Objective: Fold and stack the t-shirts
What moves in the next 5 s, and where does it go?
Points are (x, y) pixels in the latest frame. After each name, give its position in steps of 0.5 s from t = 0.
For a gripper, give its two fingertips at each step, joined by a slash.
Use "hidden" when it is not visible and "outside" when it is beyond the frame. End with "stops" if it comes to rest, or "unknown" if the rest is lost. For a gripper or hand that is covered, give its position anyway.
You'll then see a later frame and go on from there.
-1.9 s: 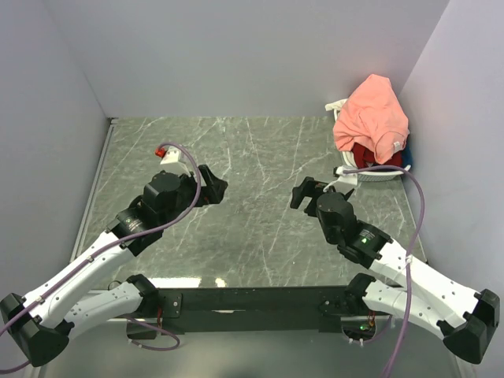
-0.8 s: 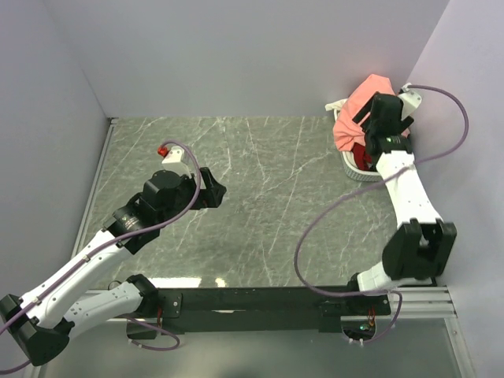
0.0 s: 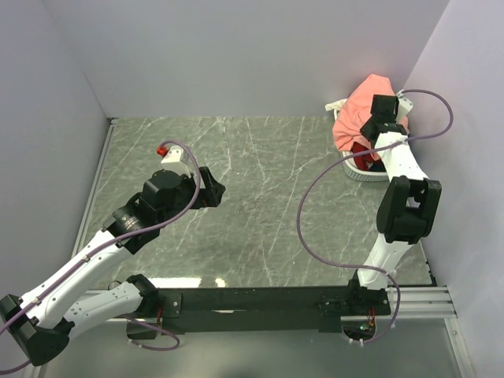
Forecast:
salmon pink t-shirt: (370, 117) (366, 115) (314, 115) (273, 193) (263, 214) stops
robot's left gripper: (197, 187)/(224, 187) (195, 185)/(222, 183) (190, 173)/(217, 169) (185, 177)/(211, 171) (194, 217)/(211, 213) (218, 252)/(230, 252) (230, 267)/(243, 270) (233, 267)/(241, 268) (233, 268)/(241, 270) (233, 267)/(233, 267) (215, 238)/(215, 238)
robot's right gripper: (371, 133)/(371, 134) (371, 106)/(371, 106) (321, 45)/(321, 45) (314, 101)/(314, 101) (311, 171)/(321, 177) (309, 195)/(320, 199) (310, 192)/(321, 196) (310, 195)/(321, 199) (304, 203)/(315, 207) (311, 205)/(311, 205) (322, 175)/(322, 175)

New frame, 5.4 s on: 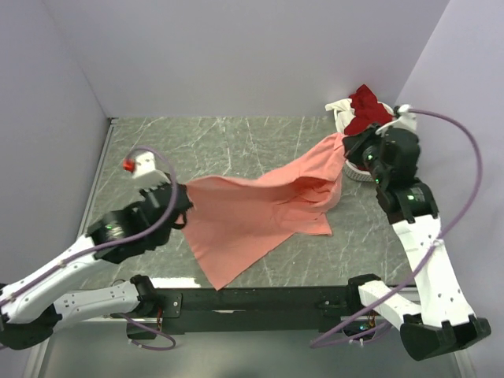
salmon pink t-shirt: (258, 208) (248, 171) (247, 113) (247, 89) (246, 151) (242, 197) (239, 203) (239, 203) (238, 196) (234, 193) (231, 193)
robot's left gripper: (185, 186)/(185, 186) (137, 130)/(137, 130) (143, 42)/(143, 42) (120, 49)/(120, 49) (156, 195)/(156, 194) (141, 221)/(146, 211) (135, 219)/(140, 209) (171, 201)/(178, 194) (182, 187)/(188, 181) (183, 179)/(189, 172) (171, 196)/(181, 182)
robot's right gripper: (346, 138)/(346, 138) (360, 94)/(360, 94) (324, 19)/(324, 19) (348, 42)/(348, 42) (317, 205)/(317, 205) (318, 214)/(327, 222) (315, 217)/(324, 226) (314, 179)/(322, 186) (308, 169)/(312, 171) (302, 148)/(307, 151) (301, 140)/(308, 145)

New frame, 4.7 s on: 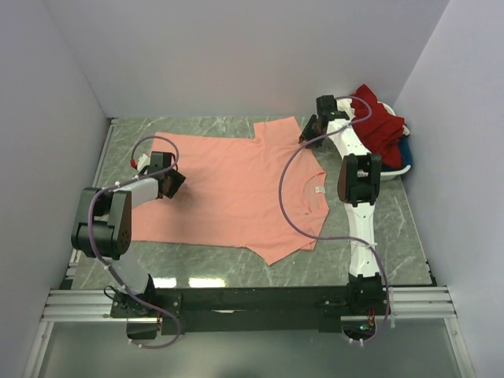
robot's left gripper: (176, 190)/(183, 181) (164, 192)/(174, 178) (141, 235)/(149, 218) (135, 249)/(140, 234) (137, 243)/(138, 240) (138, 235)/(138, 235) (140, 233)/(140, 233) (142, 231)/(142, 231) (142, 230)/(142, 230) (142, 230)/(142, 230) (142, 213)/(142, 213)
robot's right gripper: (300, 143)/(306, 147) (308, 139)/(316, 144) (309, 196)/(317, 200) (314, 210)/(322, 213) (312, 215)/(321, 219) (311, 228)/(319, 232) (312, 232)/(318, 236) (312, 232)/(317, 235) (311, 235)/(315, 237) (314, 233)/(314, 233) (313, 218)/(313, 218)

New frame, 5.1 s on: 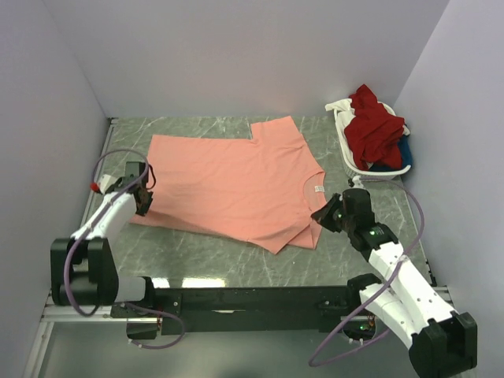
salmon pink t-shirt: (235, 187) (235, 180) (235, 178) stops
robot's left gripper: (143, 207)/(143, 207) (148, 193)/(148, 193) (148, 190)/(148, 189) (149, 189)/(149, 188) (149, 187)/(152, 182) (147, 194)/(156, 179) (151, 201)/(160, 185) (151, 202)/(161, 186) (151, 202)/(161, 187) (153, 203)/(163, 187) (152, 197)/(162, 182)
robot's right gripper: (312, 215)/(312, 215) (310, 189)/(310, 189) (313, 181)/(313, 181) (315, 178)/(315, 178) (314, 172)/(318, 176) (284, 192)/(292, 195) (274, 204)/(282, 207) (273, 206)/(279, 209) (268, 190)/(268, 190) (257, 167)/(264, 169) (281, 181)/(289, 184)

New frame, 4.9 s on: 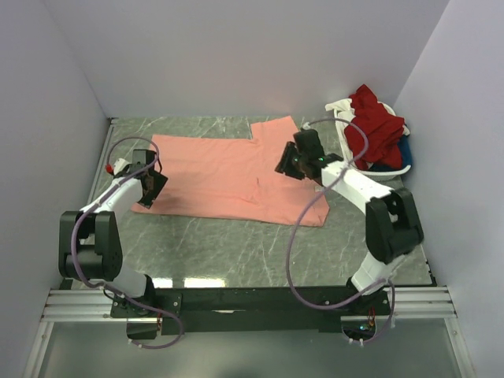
salmon pink t-shirt: (235, 176) (235, 176) (231, 182) (228, 199) (228, 199) (228, 199) (228, 199) (228, 199) (229, 199) (230, 196) (231, 191)
robot's left gripper: (151, 201)/(161, 186) (156, 201)/(166, 187) (152, 213)/(160, 197) (146, 237)/(154, 218) (134, 162)/(143, 147) (134, 166)/(143, 157) (137, 169)/(147, 161) (140, 167)/(146, 162) (143, 164)/(145, 163) (146, 162)/(146, 162) (147, 155)/(147, 155)
robot's right gripper: (275, 170)/(284, 173) (288, 205)/(296, 209) (293, 214)/(301, 220) (305, 238)/(313, 244) (291, 138)/(302, 142) (283, 132)/(292, 134) (280, 130)/(290, 132) (280, 138)/(290, 141) (276, 143)/(282, 145) (283, 144)/(283, 144) (291, 128)/(291, 128)

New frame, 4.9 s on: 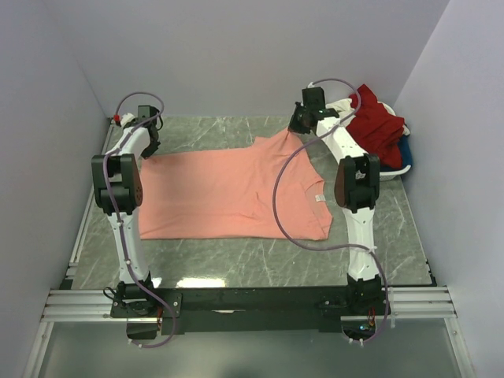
salmon pink t-shirt: (232, 191) (230, 195) (231, 203) (231, 205) (228, 203) (231, 206) stops
robot's left gripper: (147, 156)/(147, 156) (145, 160)/(145, 160) (145, 175)/(145, 175) (140, 174)/(140, 174) (137, 163)/(137, 163) (141, 190)/(141, 190) (139, 198)/(143, 192) (146, 185)/(156, 173) (210, 185)/(224, 179) (252, 179)/(267, 177) (264, 183)/(276, 183)
robot's right gripper: (290, 130)/(290, 130) (297, 144)/(297, 144) (305, 169)/(305, 169) (303, 179)/(303, 179) (303, 179)/(303, 179) (306, 193)/(306, 193) (302, 199)/(306, 201) (298, 178)/(306, 181) (296, 187)/(305, 190) (293, 201)/(296, 201) (295, 203)/(297, 203)

